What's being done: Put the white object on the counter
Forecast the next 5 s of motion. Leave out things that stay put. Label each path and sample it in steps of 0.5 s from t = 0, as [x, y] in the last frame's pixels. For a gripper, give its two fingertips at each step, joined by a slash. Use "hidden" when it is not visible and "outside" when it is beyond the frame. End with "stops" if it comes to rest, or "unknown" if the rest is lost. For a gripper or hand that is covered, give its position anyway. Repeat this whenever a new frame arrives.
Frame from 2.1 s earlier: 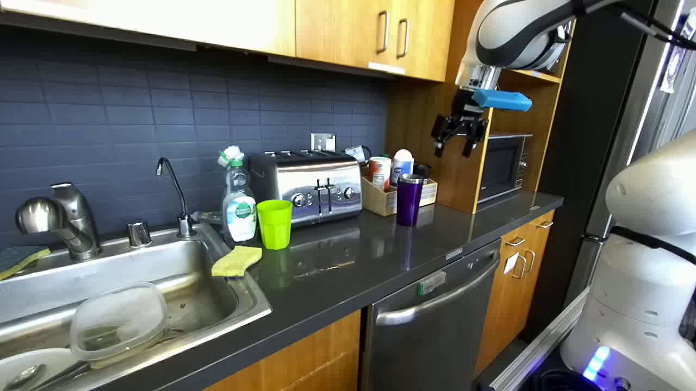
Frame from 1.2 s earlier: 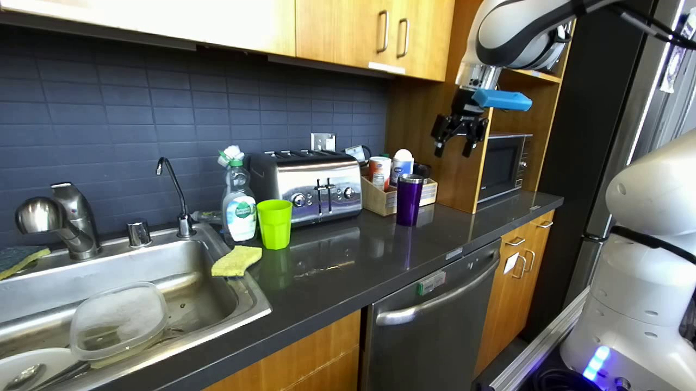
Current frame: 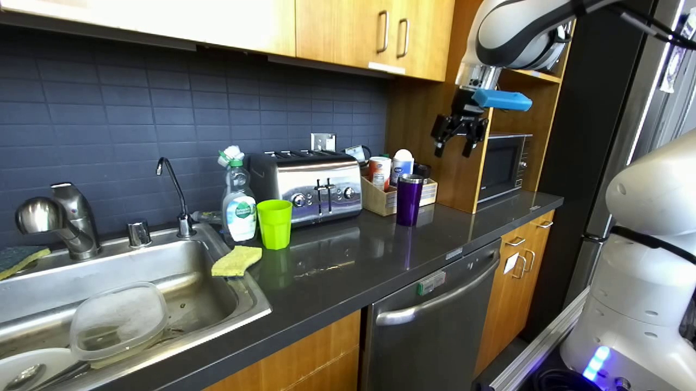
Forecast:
gripper: [464, 157]/[438, 157] [464, 157]/[438, 157] [450, 156]/[425, 157] [420, 151]/[397, 151] [400, 155]/[378, 155] [399, 151]/[378, 153] [399, 152]/[379, 154] [395, 155]/[375, 156] [395, 159]/[376, 161] stops

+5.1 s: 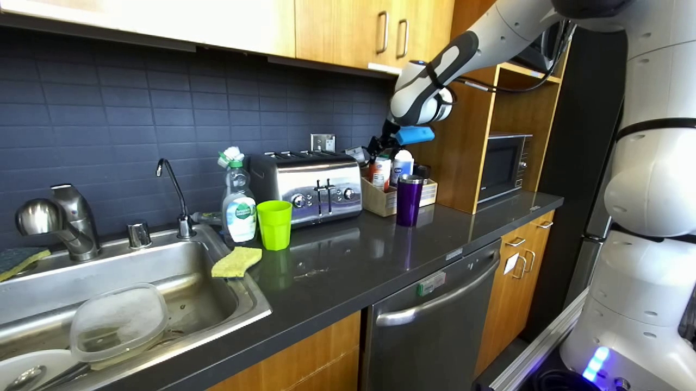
white canister with orange label: [380, 181] [380, 181] [379, 181] [378, 180] [378, 180] [379, 178] [381, 175] [382, 171] [379, 165] [374, 157] [372, 152]
gripper: [391, 159]/[373, 162] [391, 162]/[373, 166] [387, 161]/[369, 166] [385, 161]/[369, 165] [385, 161]/[369, 165] [385, 161]/[369, 165] [387, 158]/[371, 160] [391, 153]/[375, 156] [392, 143]/[375, 145] [390, 135]/[374, 138] [379, 126]/[362, 128]

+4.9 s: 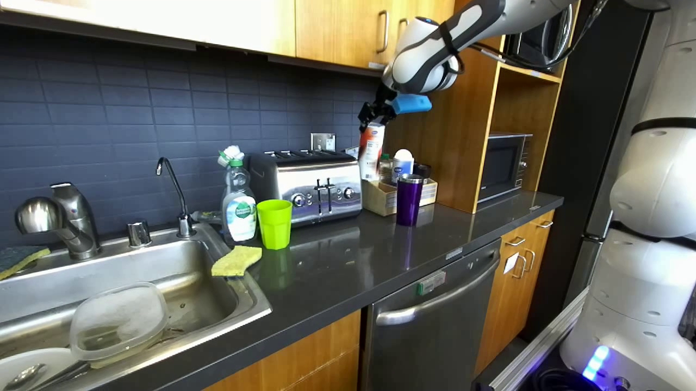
white canister with orange label: [371, 152] [376, 152] [384, 155] [385, 156] [383, 159] [386, 165] [385, 172] [379, 180] [362, 187] [346, 195] [330, 199]
gripper: [379, 129]/[363, 131] [384, 127]/[367, 130] [392, 132]/[375, 136] [392, 132]/[375, 134] [389, 134]/[374, 135] [392, 140]/[377, 141] [390, 145]/[376, 146] [383, 151]/[369, 152] [365, 154]/[352, 157] [349, 162]/[337, 167] [334, 165]/[321, 172]

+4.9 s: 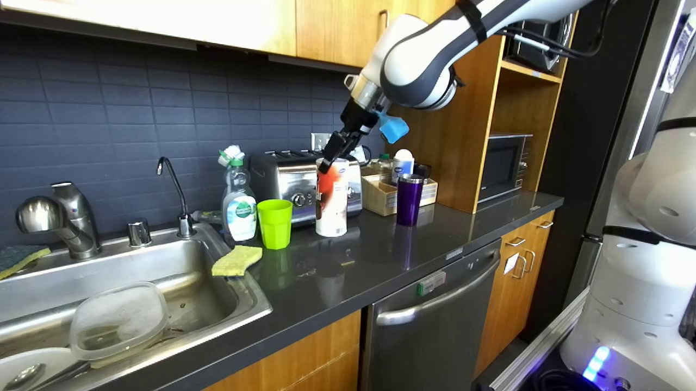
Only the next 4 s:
white canister with orange label: [332, 198] [321, 204] [317, 208] stops
gripper: [336, 164]/[323, 171] [323, 172]/[311, 180] [318, 181]/[306, 189] [318, 181]/[305, 188] [322, 169]/[307, 177] [339, 152]/[323, 158] [380, 156]/[362, 161] [427, 162]/[406, 165] [453, 167]/[433, 170]

